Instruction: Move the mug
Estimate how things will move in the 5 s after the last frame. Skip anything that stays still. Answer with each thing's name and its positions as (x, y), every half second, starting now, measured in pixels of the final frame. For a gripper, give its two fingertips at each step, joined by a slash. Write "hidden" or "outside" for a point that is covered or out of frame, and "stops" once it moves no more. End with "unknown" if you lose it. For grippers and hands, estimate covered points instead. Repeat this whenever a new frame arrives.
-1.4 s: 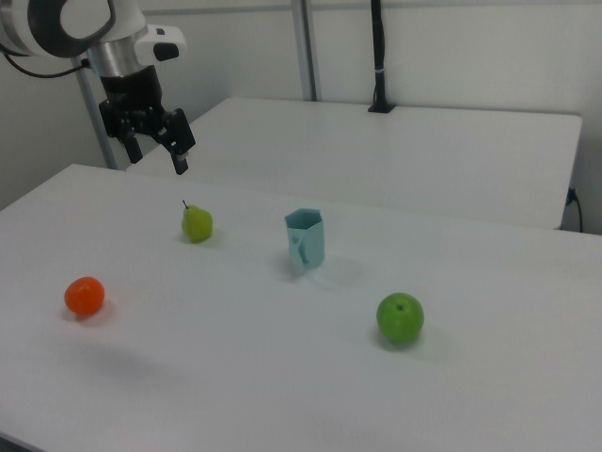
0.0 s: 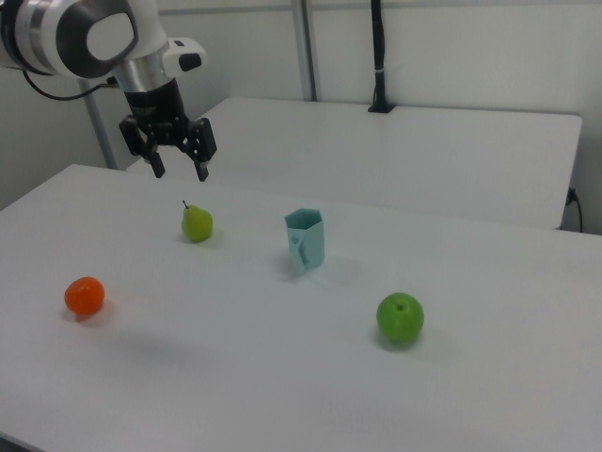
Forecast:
light blue mug: (305, 239) (305, 239) (305, 239) (305, 239) (305, 239) (305, 239) (305, 239) (306, 235) (306, 223) (306, 211) (279, 208)
gripper: (203, 178)/(162, 175) (232, 192)/(200, 191) (263, 204)/(233, 203) (283, 230)/(254, 229) (295, 252)/(268, 250) (314, 261)/(288, 257) (319, 265)/(294, 260) (314, 269)/(298, 266) (311, 266)/(301, 265) (311, 253)/(301, 252) (286, 222)/(276, 220)

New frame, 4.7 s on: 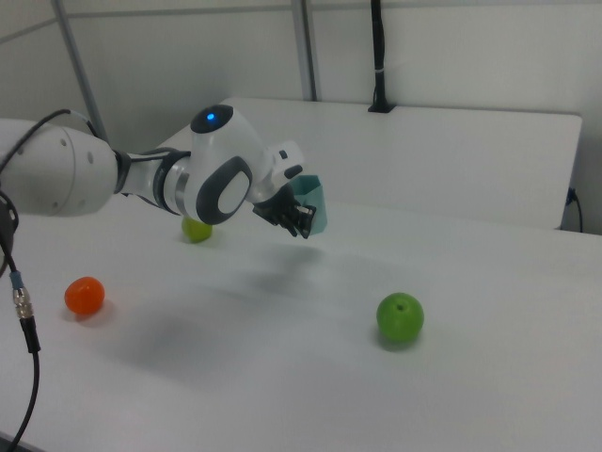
light blue mug: (307, 205) (253, 210) (200, 215) (176, 247) (177, 294) (188, 312) stops
gripper: (307, 236)/(298, 235) (257, 208)/(246, 206) (195, 220)/(184, 217) (148, 279)/(136, 276) (170, 330)/(159, 326) (184, 343)/(174, 340) (189, 347)/(175, 342) (181, 344)/(149, 331) (146, 280)/(106, 269) (131, 196)/(96, 182) (177, 169)/(140, 155)

